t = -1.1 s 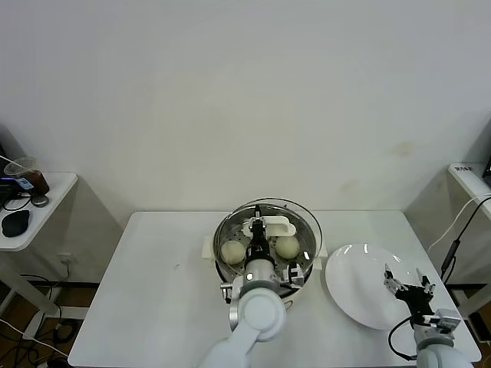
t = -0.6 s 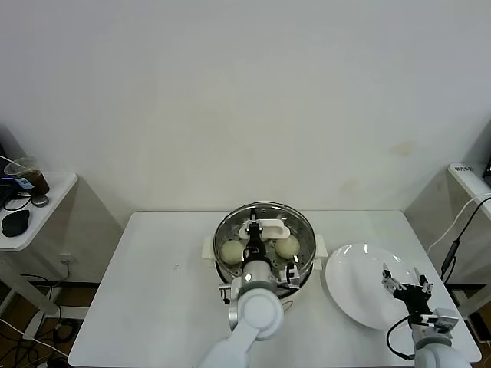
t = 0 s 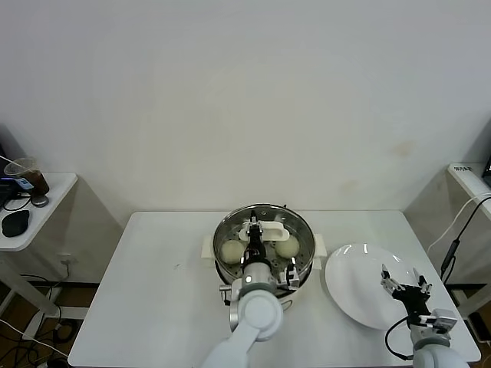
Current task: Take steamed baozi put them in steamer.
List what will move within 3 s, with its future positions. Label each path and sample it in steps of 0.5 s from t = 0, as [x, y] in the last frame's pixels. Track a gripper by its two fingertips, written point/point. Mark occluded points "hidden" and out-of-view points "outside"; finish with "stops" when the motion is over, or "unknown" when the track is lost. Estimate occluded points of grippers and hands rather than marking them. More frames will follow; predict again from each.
robot's left gripper: [254, 211]/[254, 214] [255, 215]/[255, 217] [261, 215]/[262, 224] [252, 216]/[256, 237] [207, 209]/[220, 231] [158, 232]/[191, 247] [151, 274]/[186, 282]
robot's right gripper: [418, 268]/[388, 263] [417, 268]/[386, 263] [416, 269]/[386, 264] [415, 270]/[385, 264] [403, 267]/[373, 264] [380, 273]/[350, 272] [376, 284]/[346, 283]

